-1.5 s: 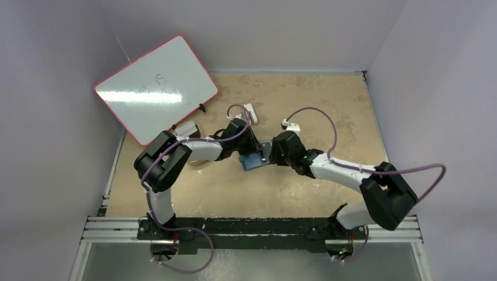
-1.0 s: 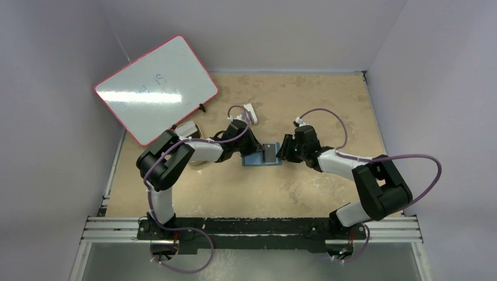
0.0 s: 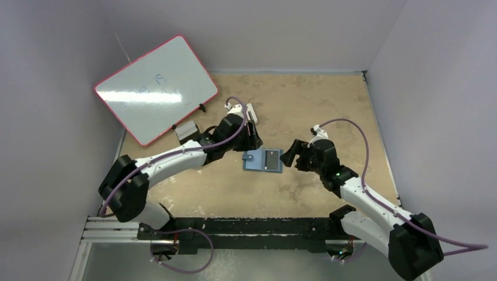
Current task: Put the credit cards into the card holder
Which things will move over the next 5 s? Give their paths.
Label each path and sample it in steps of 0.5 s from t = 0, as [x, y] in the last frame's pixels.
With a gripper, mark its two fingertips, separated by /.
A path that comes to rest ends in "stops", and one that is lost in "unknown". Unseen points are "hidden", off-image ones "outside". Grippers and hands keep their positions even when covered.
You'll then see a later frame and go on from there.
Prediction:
black credit card: hidden hidden hidden hidden hidden hidden hidden hidden [193, 133] [219, 133] [244, 133]
robot's left gripper: [250, 143]/[261, 142] [195, 126]/[211, 129] [174, 130]/[188, 137] [179, 133]/[193, 141] [179, 130]/[189, 138] [179, 128]/[188, 134] [180, 128]/[187, 134] [183, 130]/[185, 131] [189, 130]/[189, 130] [220, 126]/[220, 126] [241, 135]/[241, 135]
robot's right gripper: [281, 157]/[296, 160] [282, 147]/[300, 149] [281, 143]/[299, 143] [282, 143]/[300, 143] [282, 142]/[300, 142] [281, 141]/[299, 141] [282, 140]/[300, 140] [282, 140]/[299, 140] [278, 143]/[295, 142] [271, 139]/[278, 137] [262, 135]/[265, 133]

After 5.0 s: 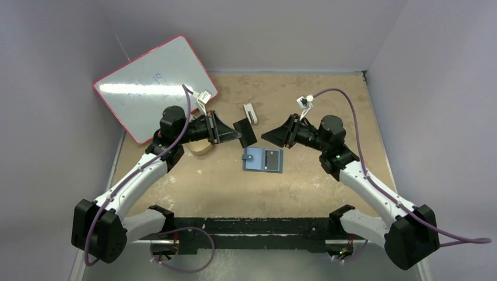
black credit card: [245, 133] [251, 138] [256, 143] [262, 146] [266, 151] [269, 156] [267, 159] stops
robot's left gripper: [241, 135]/[241, 135] [249, 145]/[249, 145] [252, 148]/[252, 148] [238, 148]/[243, 148] [238, 157]/[242, 157] [242, 162]/[244, 162] [243, 162]/[244, 162] [247, 165]/[248, 165] [249, 166]/[250, 165] [249, 165]/[250, 165] [244, 164]/[248, 164]
robot's right gripper: [262, 135]/[264, 134] [260, 137]/[261, 136] [260, 137]/[260, 137] [267, 136]/[267, 136] [271, 145]/[271, 145] [274, 148]/[274, 148] [271, 151]/[271, 151] [269, 152]/[269, 152] [267, 153]/[267, 153] [264, 152]/[264, 152] [267, 153]/[272, 155]

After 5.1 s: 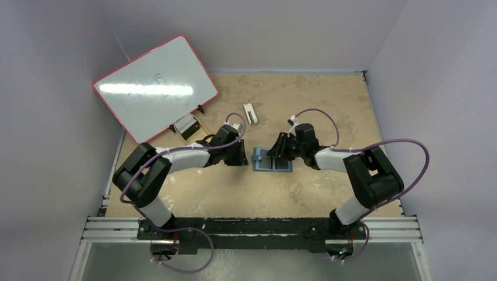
blue card holder: [273, 160] [269, 162] [267, 164] [268, 166] [269, 168] [269, 171] [269, 174] [268, 173] [267, 172] stops
black credit card: [282, 161] [278, 160] [276, 161] [276, 163] [276, 166] [276, 172] [276, 177] [276, 176] [275, 175] [273, 174] [272, 172]
black credit card: [266, 159] [263, 163] [261, 166] [261, 167] [262, 168] [262, 170] [262, 172] [261, 172] [261, 171] [259, 170] [257, 169]
robot's right gripper: [267, 154]/[272, 155] [263, 158]/[266, 159] [268, 157]/[275, 158] [270, 156]/[279, 157] [269, 156]/[279, 156] [259, 167]/[271, 167] [259, 161]/[270, 164] [258, 163]/[268, 166] [257, 163]/[268, 166] [263, 164]/[272, 166] [263, 168]/[270, 170]

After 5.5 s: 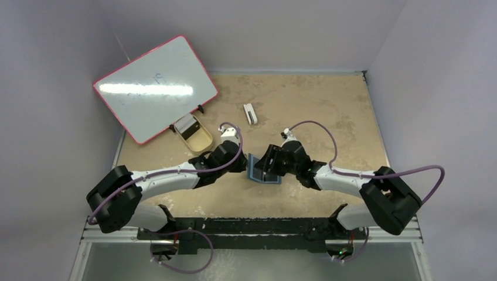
robot's left gripper: [247, 161]/[248, 161] [247, 161]/[248, 161] [247, 161]/[248, 161] [247, 161]/[248, 161] [248, 161]/[249, 161] [247, 161]/[248, 161] [247, 162]/[247, 162] [245, 162]/[246, 162] [243, 163]/[245, 163] [227, 152]/[233, 150] [199, 134]/[211, 134]
robot's right gripper: [255, 165]/[265, 168] [254, 166]/[265, 169] [250, 168]/[259, 170] [249, 172]/[256, 174] [249, 170]/[259, 172] [251, 167]/[261, 169] [258, 164]/[271, 166] [262, 162]/[276, 164] [254, 166]/[264, 167] [247, 165]/[256, 166] [249, 161]/[260, 161]

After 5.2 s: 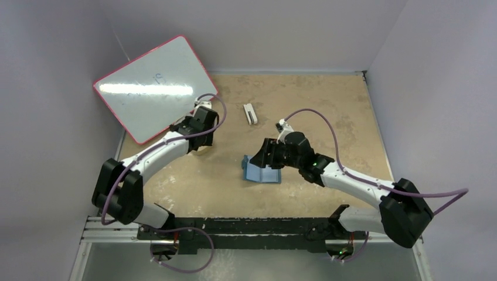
robot's left gripper: [192, 137]/[204, 139] [182, 125]/[195, 129] [180, 124]/[190, 129] [182, 125]/[188, 128] [183, 125]/[187, 127] [184, 125]/[186, 126] [186, 127]/[187, 127] [188, 126]/[188, 126] [191, 127]/[191, 128] [184, 121]/[189, 125] [183, 119]/[190, 125]

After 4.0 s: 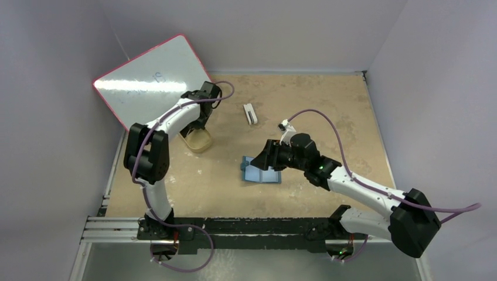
black credit card: hidden hidden hidden [189, 131] [188, 131] [188, 130] [187, 129] [218, 134] [247, 139] [252, 143] [259, 150]
black credit card: [188, 130] [191, 133] [194, 135] [197, 138] [198, 139] [197, 138] [197, 138] hidden hidden hidden hidden
robot's left gripper: [191, 127]/[191, 128] [184, 121]/[189, 125] [183, 119]/[190, 125] [185, 121]/[189, 125] [185, 121]/[188, 124] [187, 119]/[188, 120] [195, 120]/[196, 120] [230, 129]/[230, 129] [243, 138]/[243, 138] [247, 143]/[248, 142] [238, 150]/[243, 148]
robot's right gripper: [251, 162]/[262, 161] [250, 160]/[261, 159] [248, 157]/[258, 156] [247, 157]/[258, 156] [247, 157]/[258, 156] [247, 157]/[258, 156] [246, 157]/[256, 156] [253, 144]/[262, 143] [259, 137]/[262, 136] [257, 139]/[257, 139] [264, 144]/[264, 144]

